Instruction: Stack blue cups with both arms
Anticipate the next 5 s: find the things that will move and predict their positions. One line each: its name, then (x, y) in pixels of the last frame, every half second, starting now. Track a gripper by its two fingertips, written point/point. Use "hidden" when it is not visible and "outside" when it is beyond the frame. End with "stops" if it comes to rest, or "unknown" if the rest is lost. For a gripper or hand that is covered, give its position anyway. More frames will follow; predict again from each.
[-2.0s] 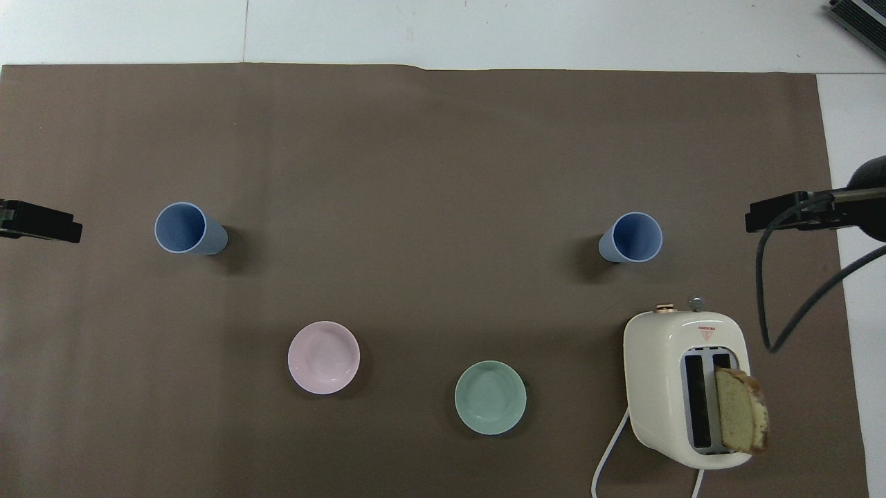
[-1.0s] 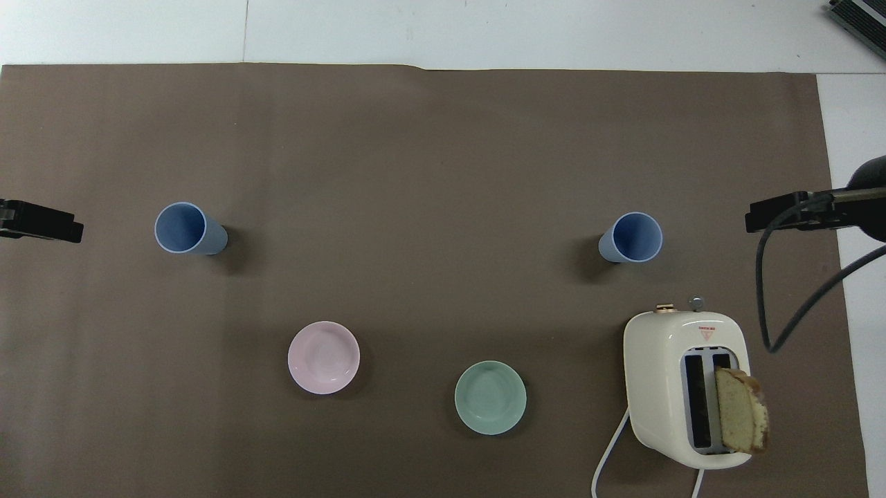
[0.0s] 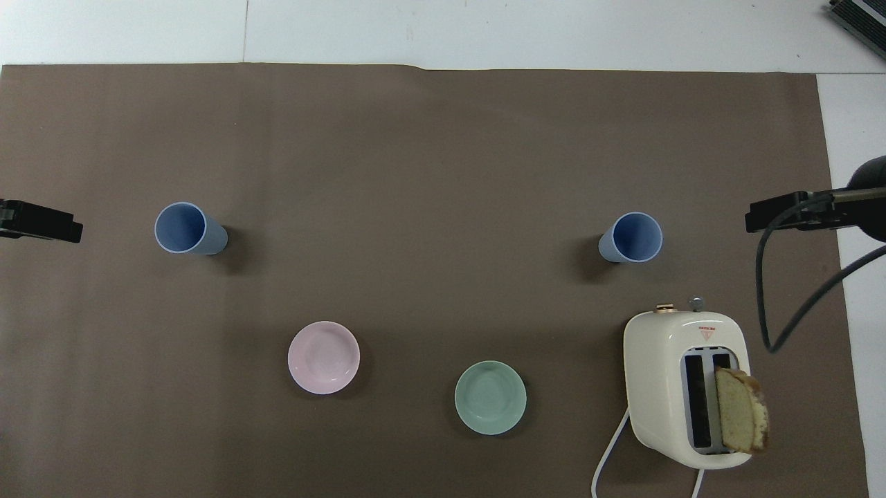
robot's left gripper: (71, 231)/outside (71, 231)/outside (69, 231)/outside (70, 231)/outside (70, 231)/outside (70, 230)/outside (70, 226)/outside (90, 220)/(15, 214) (121, 215)/(54, 210) (144, 217)/(84, 214) (169, 227)/(118, 224)

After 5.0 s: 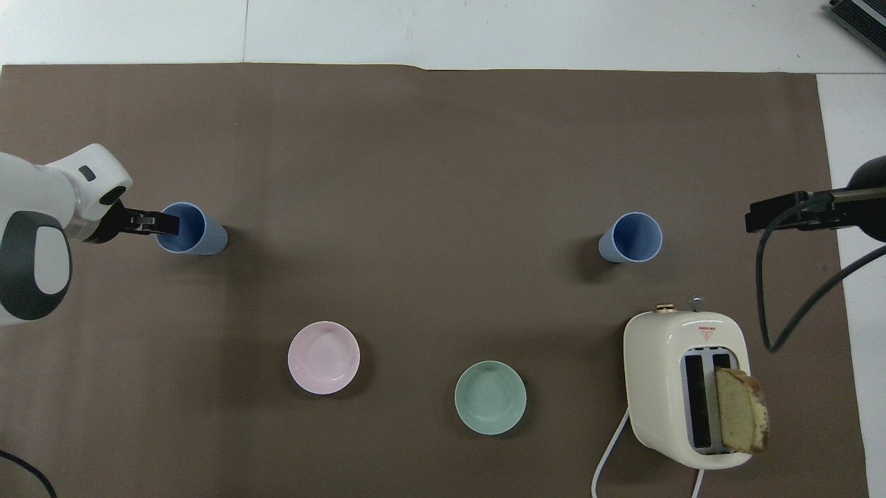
blue cup: (190, 230) (191, 231) (200, 232) (247, 231) (348, 241) (393, 261) (401, 267) stops
robot's left gripper: (171, 227)/(121, 225) (177, 235)/(143, 235) (171, 231)/(168, 232) (225, 228)/(222, 228) (328, 242)/(325, 243) (374, 264)/(372, 265) (385, 266)/(371, 268) (388, 256)/(335, 265) (257, 244)/(192, 250) (116, 236)/(41, 234) (84, 244)/(8, 244)
robot's right gripper: (830, 219)/(752, 223) (830, 219)/(752, 223) (830, 219)/(752, 223) (830, 219)/(752, 223) (830, 219)/(752, 223) (827, 221)/(749, 224) (790, 227)/(719, 231) (718, 228)/(660, 233) (692, 234)/(639, 238) (689, 236)/(638, 239) (666, 242)/(648, 243)

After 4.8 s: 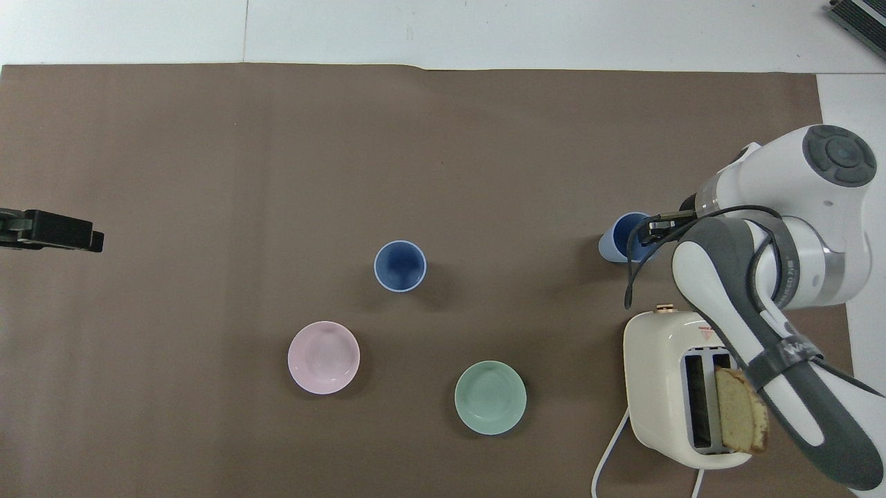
blue cup: (631, 238) (629, 239) (601, 231) (519, 233) (433, 261) (397, 270) stops
robot's left gripper: (94, 241)/(17, 240) (76, 242)/outside stops
robot's right gripper: (678, 237)/(643, 240) (655, 243)/(652, 243) (644, 230)/(641, 230) (548, 236)/(545, 236) (459, 272)/(456, 271) (435, 278)/(432, 277) (426, 267)/(423, 267) (427, 270)/(424, 270) (424, 271)/(422, 271) (430, 274)/(408, 269) (480, 262)/(421, 247)

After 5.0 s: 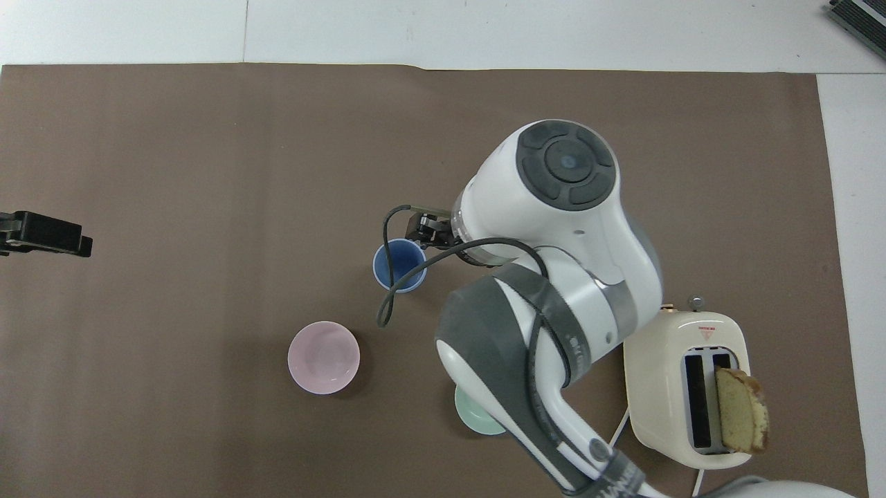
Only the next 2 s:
robot's right gripper: (489, 259)/(429, 243) (636, 222)/(569, 209) (767, 213)/(687, 212) (807, 227)/(728, 224) (830, 233)/(752, 228)

